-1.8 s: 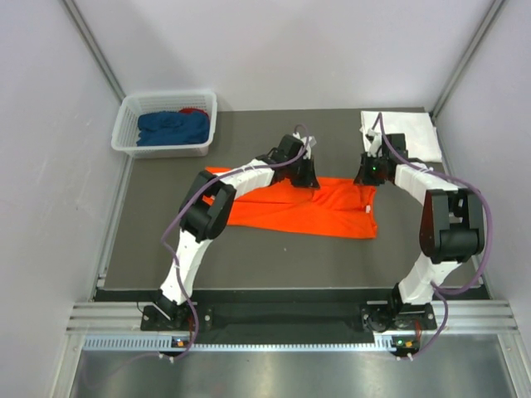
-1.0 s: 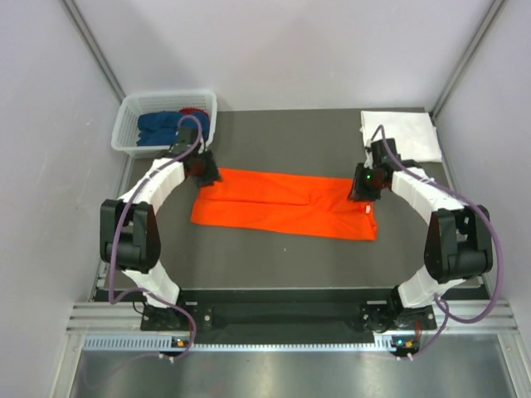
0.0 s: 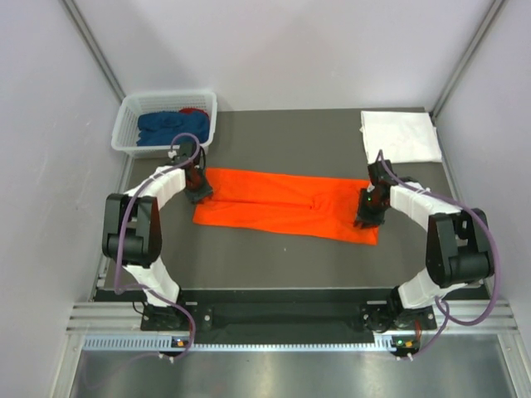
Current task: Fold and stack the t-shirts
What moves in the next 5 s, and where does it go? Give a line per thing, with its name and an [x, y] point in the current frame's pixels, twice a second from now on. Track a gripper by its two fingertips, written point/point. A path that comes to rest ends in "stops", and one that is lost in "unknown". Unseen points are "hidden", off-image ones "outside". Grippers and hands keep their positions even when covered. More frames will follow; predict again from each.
orange t-shirt: [287, 205] [287, 205] [287, 206] [287, 206] [287, 206] [287, 206] [287, 206] [287, 206] [287, 206] [283, 207] [271, 210]
robot's left gripper: [203, 201]/[209, 198] [198, 212]/[203, 209] [193, 215]/[200, 212] [185, 191]/[197, 185] [192, 204]/[205, 199] [196, 206]/[202, 204] [191, 206]/[202, 202] [194, 204]/[206, 200] [199, 199]/[204, 197] [203, 198]/[203, 198] [187, 210]/[187, 210]
robot's right gripper: [355, 225]/[361, 227] [353, 229]/[357, 230] [360, 233]/[364, 234] [357, 214]/[364, 217] [351, 201]/[359, 203] [355, 196]/[362, 199] [356, 200]/[363, 203] [357, 200]/[364, 203] [357, 202]/[365, 205] [355, 202]/[363, 205] [353, 209]/[360, 212]

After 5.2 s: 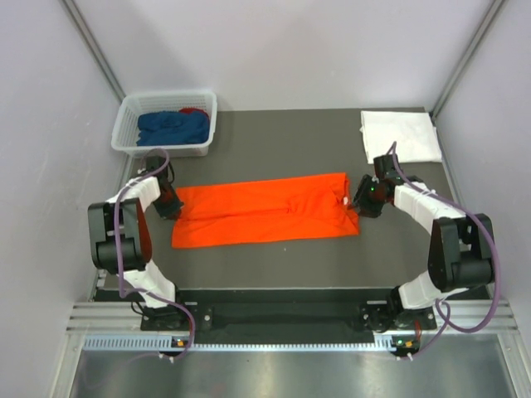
orange t-shirt: [265, 211] [256, 215] [254, 216] [254, 216] [254, 216] [254, 216] [256, 210] [260, 197] [262, 193] stops
robot's left gripper: [177, 220]/[177, 220] [155, 236]/[166, 229] [164, 218]/[173, 210] [216, 177]/[227, 175] [172, 204]/[184, 198] [154, 213]/[165, 202] [160, 213]/[170, 202] [162, 216]/[172, 204] [175, 232]/[183, 220] [180, 239]/[189, 226] [195, 244]/[205, 234]
robot's right gripper: [350, 208]/[359, 213] [346, 215]/[355, 221] [336, 205]/[345, 211] [323, 188]/[331, 197] [332, 186]/[343, 190] [327, 178]/[334, 179] [326, 170]/[326, 170] [317, 137]/[317, 137] [311, 123]/[314, 124] [334, 123]/[347, 131] [347, 157]/[356, 165]

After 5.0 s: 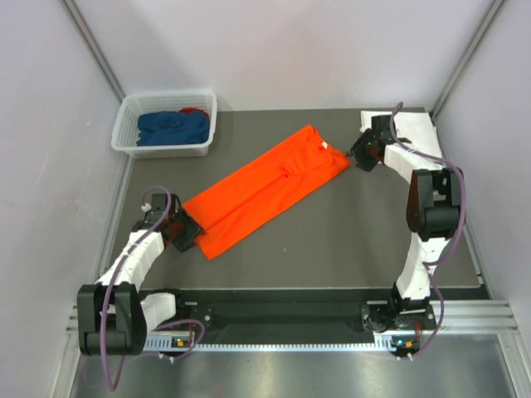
orange t-shirt: [263, 192] [263, 192] [268, 188] [275, 182] [280, 176] stops
robot's left gripper: [195, 243]/[204, 233] [194, 249]/[204, 239] [197, 243]/[206, 233] [193, 226]/[204, 217] [197, 204]/[210, 198] [205, 209]/[215, 205] [207, 210]/[212, 208] [210, 212]/[210, 212] stops
robot's right gripper: [347, 156]/[356, 164] [346, 163]/[352, 170] [348, 162]/[348, 162] [353, 143]/[353, 143] [351, 135]/[351, 135] [347, 138]/[357, 147] [313, 186]/[323, 193] [269, 225]/[280, 232] [258, 243]/[268, 250] [258, 242]/[266, 249] [260, 246]/[261, 246]

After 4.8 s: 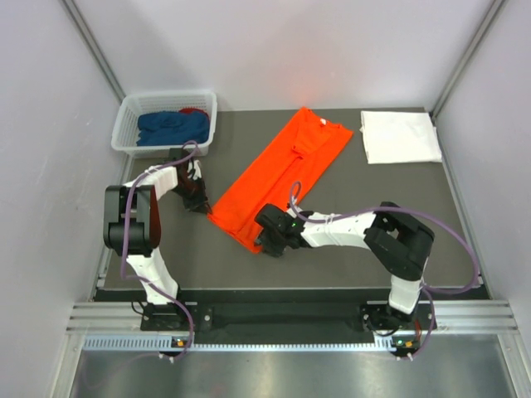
orange t-shirt: [280, 177] [283, 180] [283, 193] [287, 197] stops
robot's left gripper: [211, 213]/[211, 213] [218, 221]/[218, 221] [232, 249]/[232, 249] [239, 264]/[245, 260] [241, 271]/[249, 266] [245, 273]/[252, 268] [249, 272]/[250, 271] [250, 272]/[250, 272] [250, 272]/[250, 272] [250, 272]/[250, 272] [254, 259]/[254, 259]
robot's right gripper: [256, 244]/[263, 249] [271, 247]/[271, 247] [305, 258]/[305, 258] [324, 265]/[325, 265] [324, 276]/[333, 278] [320, 277]/[328, 280] [323, 278]/[324, 278] [325, 277]/[328, 279] [322, 275]/[329, 278] [320, 274]/[325, 276] [323, 271]/[323, 271]

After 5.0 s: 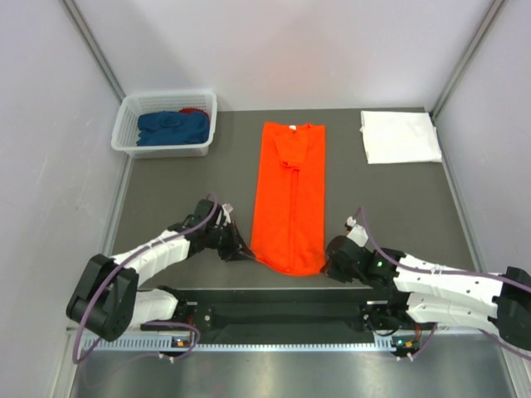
orange t-shirt: [290, 198] [290, 186] [291, 177] [291, 173] [291, 171] stops
robot's left gripper: [255, 257]/[255, 257] [261, 227]/[261, 227] [258, 192]/[258, 192] [259, 178]/[259, 178] [257, 171]/[257, 171] [259, 166]/[259, 166] [260, 167]/[260, 167] [259, 161]/[260, 160] [252, 167]/[255, 164] [264, 173]/[267, 172] [266, 165]/[268, 163]
robot's right gripper: [322, 269]/[322, 269] [329, 240]/[329, 240] [329, 205]/[329, 205] [328, 189]/[328, 189] [324, 173]/[324, 173] [324, 172]/[324, 172] [325, 169]/[325, 169] [322, 167]/[325, 167] [323, 164]/[327, 165] [321, 166]/[321, 166] [323, 170]/[324, 170]

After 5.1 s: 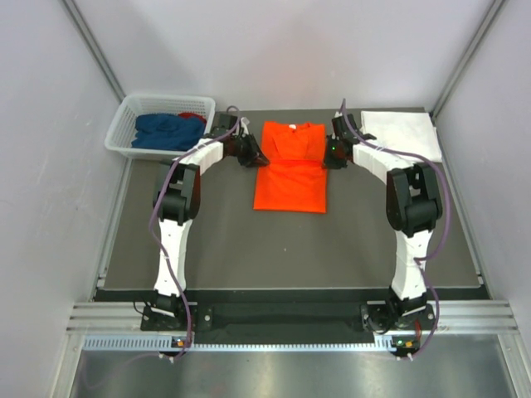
orange t-shirt: [291, 167] [291, 167] [291, 167] [291, 167] [291, 167] [291, 168] [291, 170] [292, 185] [299, 202] [300, 195] [300, 186]
robot's left gripper: [266, 164]/[268, 162] [266, 160]/[268, 158] [252, 152]/[258, 149] [249, 208]/[257, 204] [252, 210]/[259, 206] [252, 210]/[258, 206] [257, 209]/[257, 209] [258, 234]/[258, 234] [261, 247]/[261, 247] [264, 225]/[264, 225] [266, 191]/[266, 191]
robot's right gripper: [324, 166]/[324, 166] [324, 167]/[326, 167] [327, 166]/[337, 169] [325, 203]/[335, 208] [321, 210]/[329, 213] [323, 211]/[325, 213] [323, 213]/[323, 213] [334, 231]/[334, 231] [340, 249]/[340, 249] [344, 231]/[344, 231] [343, 201]/[343, 201]

